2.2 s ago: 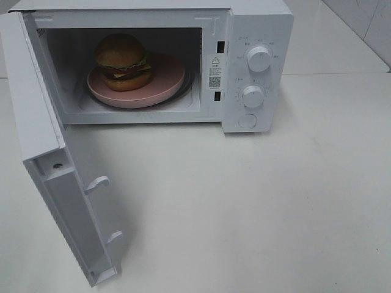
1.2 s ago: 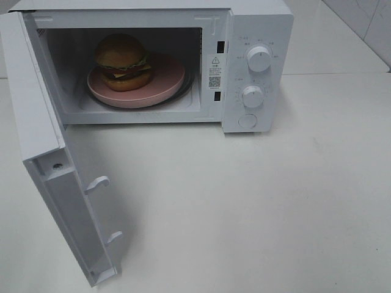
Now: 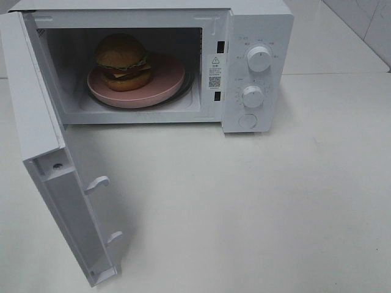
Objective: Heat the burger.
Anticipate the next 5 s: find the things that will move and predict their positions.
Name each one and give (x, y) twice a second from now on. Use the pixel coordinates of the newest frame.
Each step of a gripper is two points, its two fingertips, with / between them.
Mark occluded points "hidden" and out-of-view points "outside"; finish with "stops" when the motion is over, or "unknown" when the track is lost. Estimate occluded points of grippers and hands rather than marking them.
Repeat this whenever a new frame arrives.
white microwave door: (55, 138) (55, 138) (55, 138) (55, 138) (59, 137) (68, 135) (78, 133) (101, 116) (120, 96) (125, 85) (126, 82)
left gripper: outside outside outside outside outside outside (34, 93)/(37, 98) (72, 86)/(75, 91) (118, 73)/(121, 78) (151, 66)/(153, 71) (166, 75)/(168, 79)

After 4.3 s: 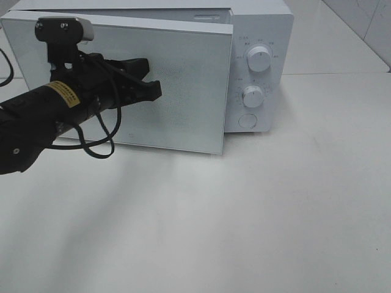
white microwave door: (125, 87) (125, 83) (126, 80) (127, 76) stops
left gripper: (145, 63)/(147, 68) (160, 71)/(162, 76) (175, 80)/(177, 84) (189, 89)/(192, 92) (147, 139)/(152, 142) (90, 172)/(96, 175) outside outside outside outside outside

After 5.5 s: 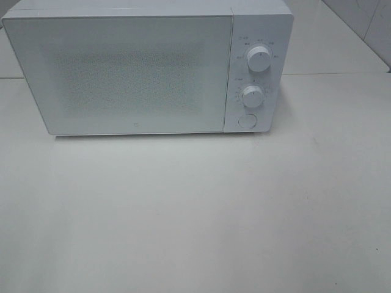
right gripper: outside outside outside outside outside outside outside outside (360, 59)/(390, 59) (334, 89)/(383, 90) (293, 126)/(342, 125)

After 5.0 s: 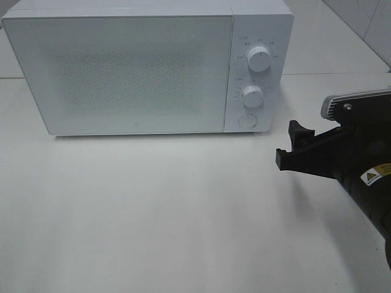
right gripper: (293, 126)/(342, 125) (276, 111)/(323, 110) (250, 114)/(295, 110) (246, 96)/(287, 94) (239, 92)/(280, 91) (233, 89)/(273, 87) (234, 89)/(273, 88) (232, 96)/(271, 94) (241, 96)/(263, 95) (241, 95)/(263, 96) (246, 89)/(259, 103)

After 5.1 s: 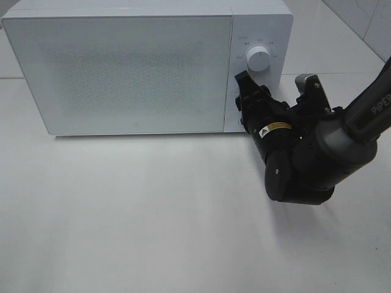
right gripper: (247, 88)/(258, 105) (255, 86)/(249, 106) (256, 87)/(247, 106) (256, 87)/(247, 106) (255, 86)/(248, 107) (257, 87)/(250, 108) (258, 87)/(250, 107) (259, 87)/(250, 106) (264, 118)/(276, 110) (272, 151)/(285, 143) (334, 177)/(347, 166)

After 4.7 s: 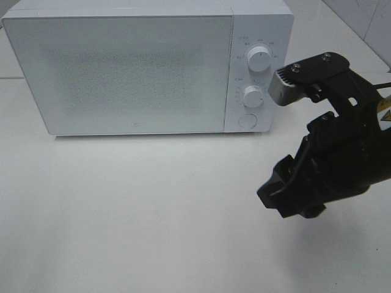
right gripper: (278, 171)/(290, 161) (371, 182)/(386, 170) outside outside outside outside outside outside (385, 62)/(390, 62) (369, 59)/(390, 59) (344, 82)/(390, 82)

